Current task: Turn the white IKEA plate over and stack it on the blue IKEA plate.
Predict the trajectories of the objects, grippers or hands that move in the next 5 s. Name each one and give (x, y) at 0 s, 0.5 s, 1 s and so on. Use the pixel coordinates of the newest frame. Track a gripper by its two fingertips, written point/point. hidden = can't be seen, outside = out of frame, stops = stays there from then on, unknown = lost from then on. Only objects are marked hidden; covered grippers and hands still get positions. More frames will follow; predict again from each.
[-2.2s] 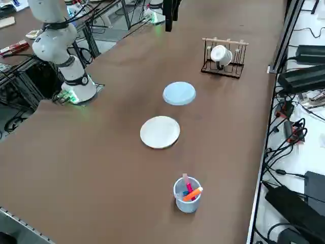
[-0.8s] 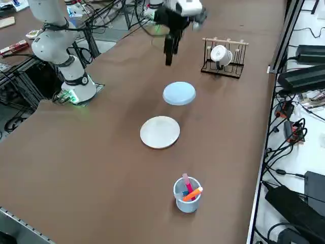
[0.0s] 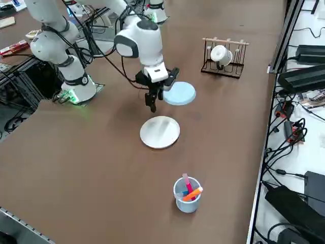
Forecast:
white plate: (160, 132) (160, 132) (160, 132) (160, 128) (160, 123) (163, 113) (175, 89) (187, 65) (190, 59) stops
gripper: (154, 111)/(162, 99) (155, 120)/(162, 108) (158, 121)/(162, 114) (160, 121)/(162, 119) (160, 115)/(160, 114) (167, 98)/(167, 98) (180, 69)/(180, 69) (190, 43)/(190, 43) (191, 38)/(191, 37) (185, 44)/(185, 43) (180, 49)/(180, 49)

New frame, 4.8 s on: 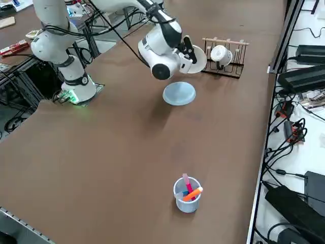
white plate: (190, 59) (187, 62) (185, 65) (183, 67) (181, 70) (177, 76) (179, 81) (179, 86) (180, 90) stops
gripper: (183, 46)/(183, 45) (176, 51)/(176, 51) (175, 52)/(174, 52) (173, 57)/(173, 57) (171, 61)/(171, 60) (166, 72)/(165, 70) (168, 82)/(162, 71) (170, 89)/(160, 74) (163, 103)/(152, 88) (166, 95)/(158, 76) (173, 89)/(175, 73)

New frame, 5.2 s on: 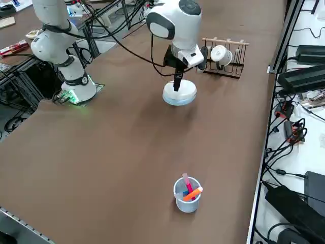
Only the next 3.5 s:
gripper: (176, 90)/(179, 76) (171, 100)/(176, 87) (171, 102)/(176, 89) (171, 105)/(176, 92) (171, 107)/(176, 95) (169, 112)/(175, 100) (177, 94)/(182, 80) (176, 68)/(181, 54)

